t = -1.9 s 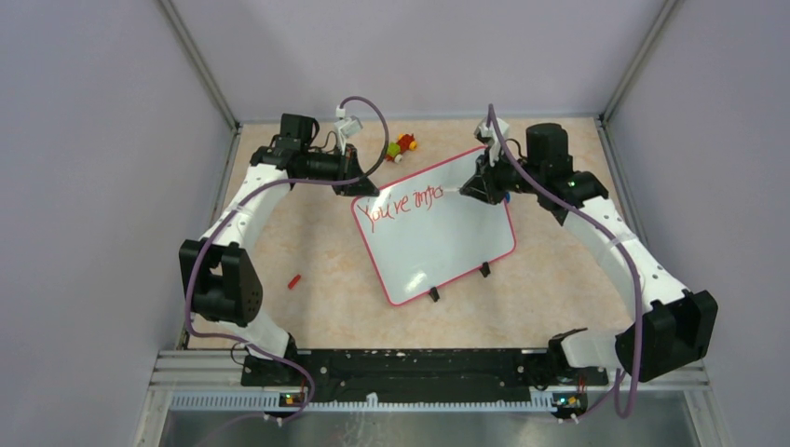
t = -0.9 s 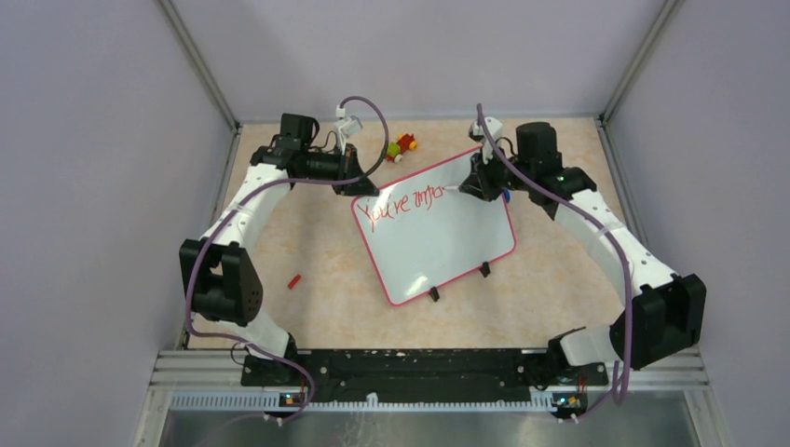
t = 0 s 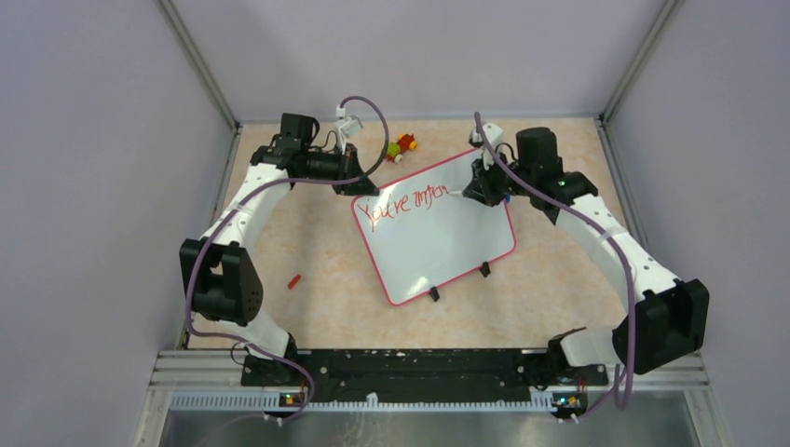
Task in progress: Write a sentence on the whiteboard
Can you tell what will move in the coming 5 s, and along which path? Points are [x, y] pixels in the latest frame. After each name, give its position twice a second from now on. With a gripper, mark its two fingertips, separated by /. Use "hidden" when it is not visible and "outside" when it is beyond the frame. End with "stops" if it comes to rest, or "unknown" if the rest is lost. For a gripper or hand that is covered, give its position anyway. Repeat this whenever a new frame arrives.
white marker with red tip: [469, 193] [467, 195] [469, 190] [470, 189] [474, 185] [474, 183] [474, 182] [478, 182] stops
robot's right gripper: [465, 191]/[466, 191] [463, 194]/[464, 193] [466, 186]/[467, 185] [467, 187]/[467, 187] [473, 183]/[474, 183] [470, 178]/[471, 177] [470, 181]/[471, 180] [472, 191]/[473, 190] [476, 188]/[476, 187] [481, 179]/[481, 178] [478, 180]/[479, 179]

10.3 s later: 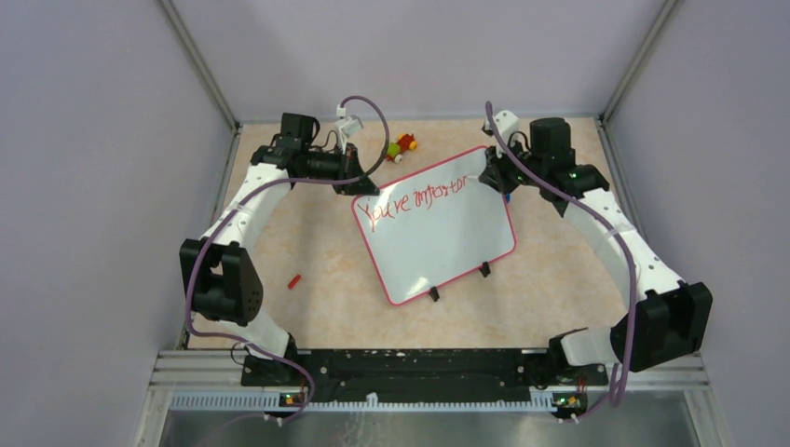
white marker with red tip: [485, 179] [490, 183] [491, 183] [492, 177] [499, 176] [501, 172] [498, 169] [498, 177] [494, 194] [475, 216] [456, 239]
robot's right gripper: [482, 176]/[483, 176] [487, 181]/[488, 181] [488, 183]/[488, 183] [487, 176]/[488, 176] [500, 172]/[501, 172] [496, 169]/[497, 169] [494, 167]/[495, 166] [494, 177]/[495, 177] [497, 186]/[498, 185] [497, 173]/[498, 172] [450, 234]/[451, 233]

